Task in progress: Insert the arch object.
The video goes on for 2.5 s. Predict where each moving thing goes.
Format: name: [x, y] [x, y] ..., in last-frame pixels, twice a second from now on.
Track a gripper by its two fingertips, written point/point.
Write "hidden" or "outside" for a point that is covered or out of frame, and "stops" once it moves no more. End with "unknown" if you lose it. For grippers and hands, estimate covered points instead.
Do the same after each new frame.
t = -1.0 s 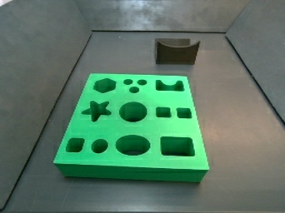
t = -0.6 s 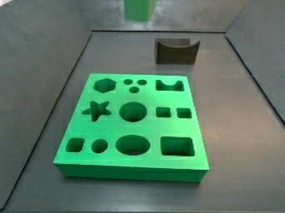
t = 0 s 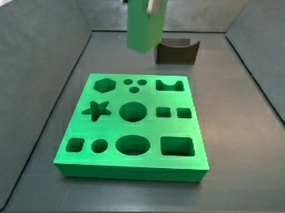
green arch block: [146, 21] [151, 30] [160, 37] [164, 46] [167, 55] [169, 61]
robot gripper: [153, 12]/[126, 2] [147, 33]/[128, 22] [154, 39]/[141, 28] [155, 48]/[146, 37] [156, 58]/[151, 46] [157, 64]/[154, 52]

